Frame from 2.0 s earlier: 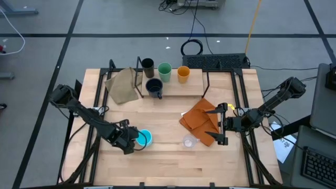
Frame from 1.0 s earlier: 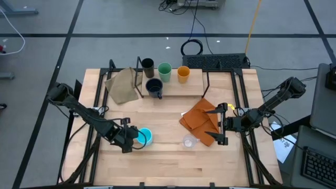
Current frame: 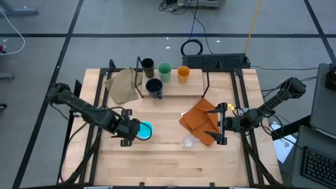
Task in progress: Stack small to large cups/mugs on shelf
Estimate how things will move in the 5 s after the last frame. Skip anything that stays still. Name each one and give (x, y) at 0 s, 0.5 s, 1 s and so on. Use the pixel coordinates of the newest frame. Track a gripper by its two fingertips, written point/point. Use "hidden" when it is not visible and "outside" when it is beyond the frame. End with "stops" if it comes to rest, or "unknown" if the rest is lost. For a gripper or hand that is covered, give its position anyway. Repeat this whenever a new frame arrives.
turquoise mug: (144, 130) (148, 125) (152, 120) (158, 118) (164, 118) (164, 117) (165, 117) (166, 115) (167, 114) stops
robot's left gripper: (135, 128)/(135, 130) (140, 122)/(140, 124) (141, 119)/(141, 120) (149, 114)/(149, 116) (156, 111)/(155, 113) (156, 111)/(156, 113) (155, 111)/(155, 113) (155, 111)/(155, 112) (157, 108)/(157, 110) stops
robot's right gripper: (205, 130)/(205, 112) (191, 129)/(192, 111) (181, 132)/(178, 115) (177, 133)/(173, 117) (179, 137)/(173, 121) (173, 135)/(167, 120) (171, 130)/(166, 116) (169, 129)/(167, 119) (169, 127)/(167, 120) (167, 125)/(167, 122) (167, 123)/(167, 123)

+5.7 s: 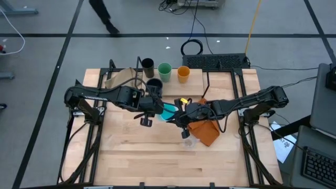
turquoise mug: (167, 112) (167, 111) (169, 108) (176, 100) (179, 93) (177, 91) (176, 89) stops
robot's left gripper: (158, 103)/(157, 109) (157, 98)/(156, 109) (142, 86)/(143, 99) (114, 78)/(116, 92) (115, 90)/(117, 103) (115, 97)/(118, 110) stops
robot's right gripper: (167, 121)/(167, 121) (167, 120)/(167, 119) (169, 117)/(169, 117) (175, 108)/(175, 108) (177, 100)/(177, 100) (175, 97)/(175, 97) (174, 94)/(174, 94) (173, 95)/(173, 95) (173, 93)/(173, 93) stops

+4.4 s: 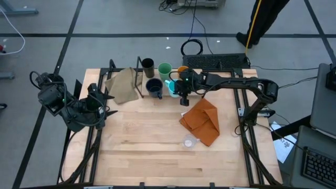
robot's right gripper: (173, 92)/(173, 92) (173, 92)/(173, 92) (173, 91)/(173, 91) (172, 91)/(172, 91) (172, 91)/(172, 91) (172, 91)/(172, 91) (172, 92)/(172, 90) (171, 91)/(172, 88) (171, 92)/(171, 87) (182, 98)/(181, 90) (195, 121)/(193, 114)

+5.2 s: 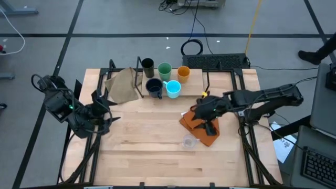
small clear cup: (190, 141) (190, 141) (190, 141) (190, 141) (190, 141) (190, 141) (189, 139) (189, 133) (187, 116) (189, 102) (190, 95)
robot's right gripper: (194, 127)/(192, 120) (193, 131)/(192, 124) (191, 132)/(190, 126) (191, 138)/(191, 132) (189, 140)/(188, 134) (189, 140)/(189, 134) (189, 137)/(189, 137) (186, 127)/(186, 127) (187, 108)/(187, 108) (190, 94)/(190, 94) (191, 85)/(191, 85)

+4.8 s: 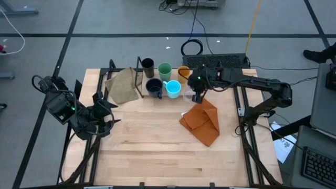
small clear cup: (190, 95) (191, 94) (190, 93) (190, 93) (191, 91) (192, 90) (193, 89) (193, 88) (193, 87) (192, 90) (191, 90)
robot's right gripper: (190, 87)/(190, 87) (191, 85)/(191, 85) (191, 83)/(191, 83) (190, 83)/(190, 83) (191, 81)/(191, 81) (192, 79)/(192, 79) (192, 81)/(192, 81) (192, 79)/(192, 79) (192, 80)/(192, 80) (191, 84)/(192, 82) (190, 82)/(191, 80)

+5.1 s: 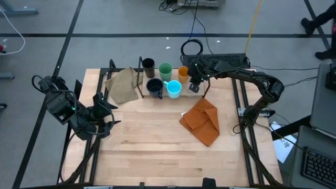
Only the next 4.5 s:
robot's left gripper: (118, 108)/(121, 121) (118, 109)/(121, 121) (119, 107)/(121, 120) (127, 105)/(130, 120) (106, 98)/(105, 114) (102, 94)/(99, 108) (106, 103)/(105, 116) stops
robot's right gripper: (190, 81)/(190, 79) (190, 80)/(191, 78) (189, 82)/(190, 77) (198, 109)/(196, 102) (235, 98)/(234, 90) (264, 88)/(262, 82) (261, 103)/(260, 97) (249, 106)/(248, 100) (222, 102)/(221, 97) (215, 114)/(213, 110)

